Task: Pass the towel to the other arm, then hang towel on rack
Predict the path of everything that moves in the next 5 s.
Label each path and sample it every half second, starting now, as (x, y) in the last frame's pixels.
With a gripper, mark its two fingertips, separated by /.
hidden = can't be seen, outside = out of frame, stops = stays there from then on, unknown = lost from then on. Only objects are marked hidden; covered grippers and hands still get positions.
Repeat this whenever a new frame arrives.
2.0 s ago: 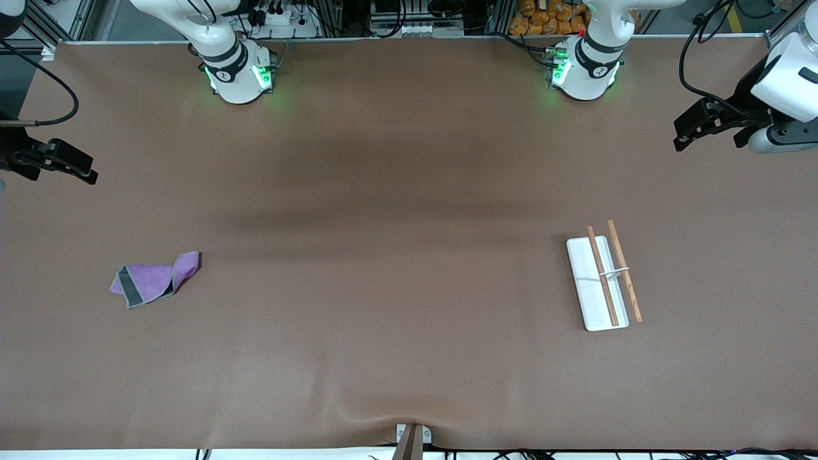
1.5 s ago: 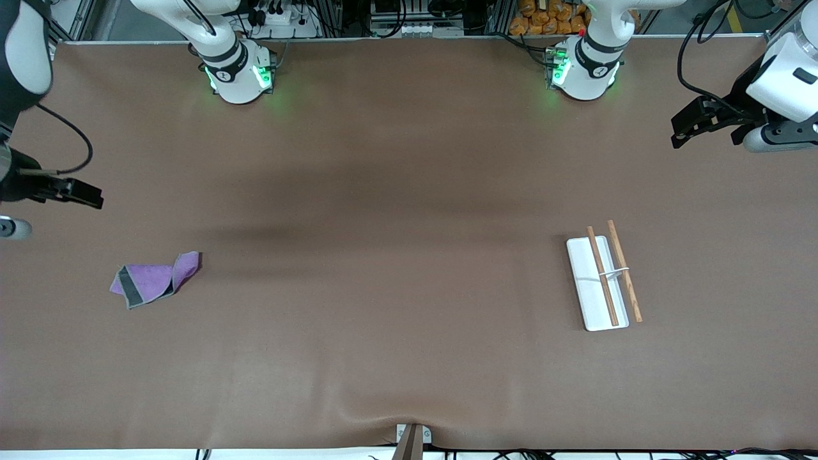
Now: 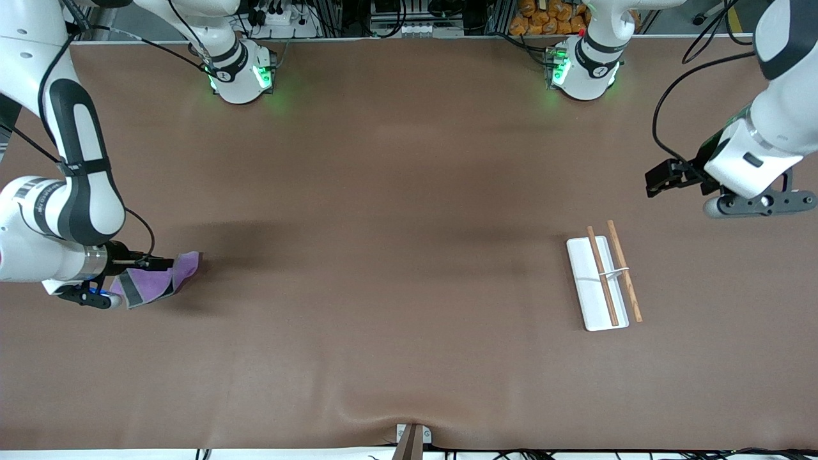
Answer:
purple and grey towel: (155, 280) (155, 280) (155, 280) (157, 279) (170, 277) (217, 271) (290, 263) (350, 257) (400, 254) (419, 250) (432, 247)
robot's left gripper: (651, 194)/(701, 191) (640, 209)/(688, 206) (638, 210)/(686, 207) (633, 209)/(681, 207) (632, 209)/(680, 207) (632, 209)/(680, 207) (633, 207)/(680, 205) (604, 199)/(652, 194) (574, 190)/(618, 179) (541, 201)/(575, 180) (502, 227)/(527, 197)
robot's right gripper: (141, 256)/(169, 262) (158, 259)/(180, 265) (162, 261)/(181, 265) (175, 265)/(179, 265) (187, 265)/(187, 265) (225, 257)/(226, 258) (287, 248)/(287, 249) (358, 241)/(358, 242) (406, 237)/(407, 238) (445, 227)/(445, 227) (448, 225)/(448, 225)

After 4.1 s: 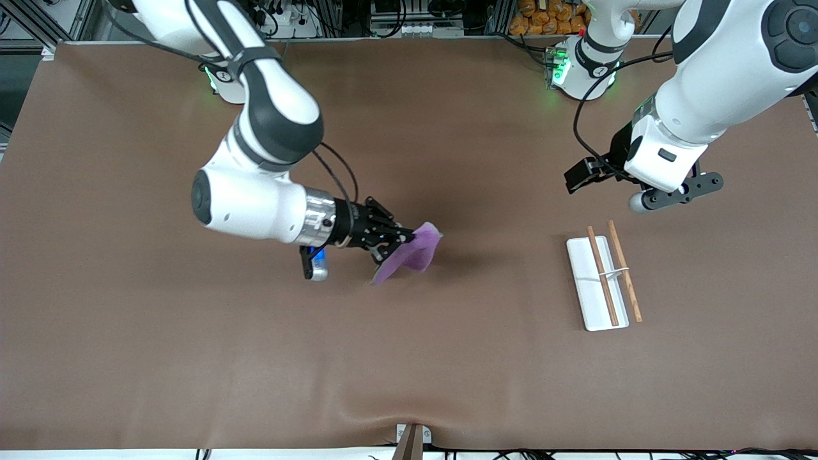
purple and grey towel: (409, 253) (421, 250) (434, 246) (442, 244) (442, 244) (444, 243) (503, 253) (517, 251) (556, 244) (580, 245) (597, 249)
robot's left gripper: (570, 190)/(613, 177) (531, 205)/(563, 181) (500, 233)/(522, 201) (465, 231)/(482, 203) (469, 227)/(475, 218) (472, 227)/(473, 226) (509, 237)/(509, 236) (541, 236)/(542, 235) (578, 232)/(579, 232) (591, 227)/(592, 227) (633, 235)/(633, 236)
robot's right gripper: (414, 236)/(414, 237) (447, 225)/(447, 226) (448, 225)/(448, 225) (448, 225)/(448, 225) (448, 225)/(448, 226) (448, 225)/(448, 226) (442, 220)/(445, 239) (373, 224)/(385, 263) (254, 226)/(284, 252) (144, 230)/(183, 243) (91, 198)/(137, 206)

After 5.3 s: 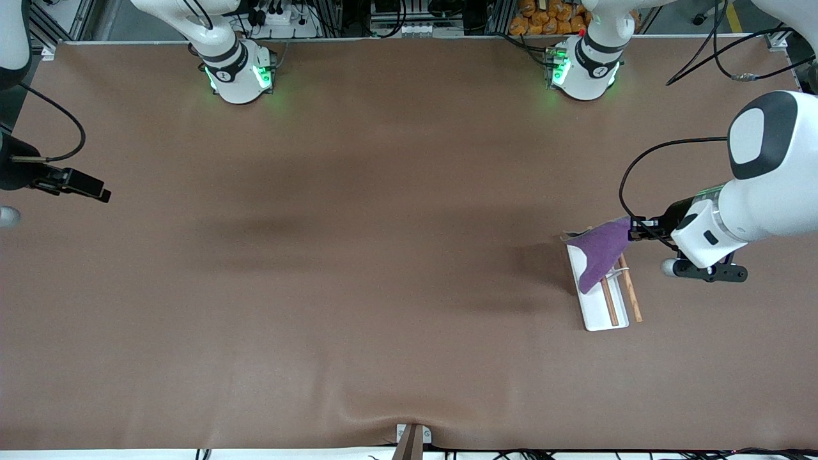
purple and grey towel: (599, 249) (604, 254) (607, 260) (612, 262) (616, 262) (620, 262) (617, 263) (608, 266) stops
robot's left gripper: (632, 236)/(633, 236) (641, 242)/(642, 242) (647, 246)/(648, 246) (658, 252)/(659, 252) (678, 257)/(678, 257) (684, 262)/(685, 262) (687, 266)/(694, 267) (696, 266)/(730, 271) (728, 232)/(775, 235) (720, 192)/(770, 189) (706, 171)/(761, 170)
robot's right gripper: (64, 190)/(108, 197) (45, 194)/(96, 199) (43, 186)/(95, 191) (28, 183)/(83, 188) stops

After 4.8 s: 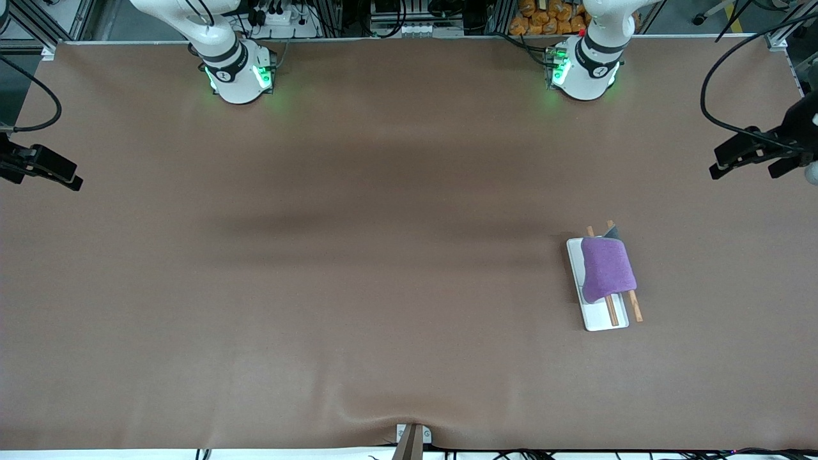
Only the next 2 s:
robot's left gripper: (714, 175)/(769, 173) (695, 170)/(751, 169) (697, 168)/(753, 167) (695, 159)/(751, 157) (692, 153)/(748, 151)

